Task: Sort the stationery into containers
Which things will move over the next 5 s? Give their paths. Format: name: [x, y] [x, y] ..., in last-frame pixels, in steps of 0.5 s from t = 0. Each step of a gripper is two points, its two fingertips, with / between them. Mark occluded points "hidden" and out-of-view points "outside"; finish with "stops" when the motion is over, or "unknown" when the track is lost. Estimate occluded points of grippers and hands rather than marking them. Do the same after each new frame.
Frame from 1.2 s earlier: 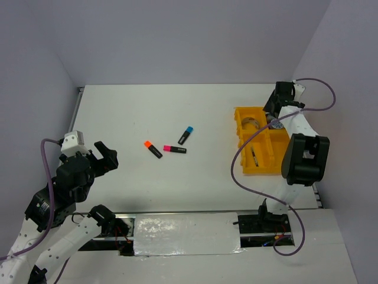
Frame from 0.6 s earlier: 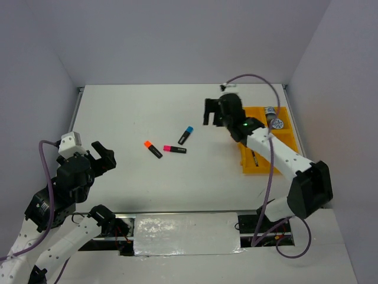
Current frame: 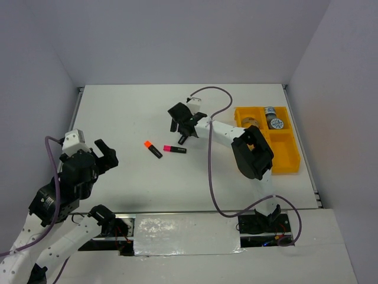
blue-capped highlighter: [185, 135] [189, 135] [195, 131] hidden hidden hidden hidden hidden [273, 155] stops
robot's right gripper: [178, 128]/[196, 132] [186, 134]/[193, 135] [192, 130]/[197, 131] [260, 118]/[266, 120] [284, 142]/[289, 145] [275, 136]/[293, 146] [192, 135]/[209, 125] [171, 151]/[178, 138] [172, 153]/[174, 149] [201, 135]/[204, 132] [275, 130]/[281, 132]

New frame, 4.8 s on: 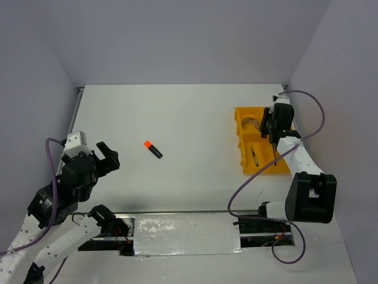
pink-capped highlighter: hidden hidden [276, 151] [280, 153] [281, 153] [281, 153] [281, 153] hidden hidden hidden [285, 153]
orange-capped highlighter: [153, 149] [153, 149] [153, 149] [153, 149] [153, 149] [160, 158] [199, 131] hidden [276, 150] hidden [278, 152]
robot's left gripper: [94, 159]/[116, 152] [96, 157]/[118, 152] [96, 158]/[118, 152] [86, 163]/[107, 153] [81, 165]/[102, 154] [84, 163]/[104, 153] [85, 162]/[106, 153] [87, 161]/[108, 152] [89, 161]/[110, 153] [87, 160]/[109, 150] [72, 162]/[92, 148]
robot's right gripper: [262, 125]/[267, 126] [286, 129]/[292, 132] [275, 127]/[294, 136] [180, 128]/[198, 121] [145, 150]/[158, 140] [154, 156]/[158, 153] [232, 113]/[238, 113] [282, 134]/[288, 137] [278, 133]/[295, 144] [243, 122]/[264, 124] [267, 149]/[290, 149]

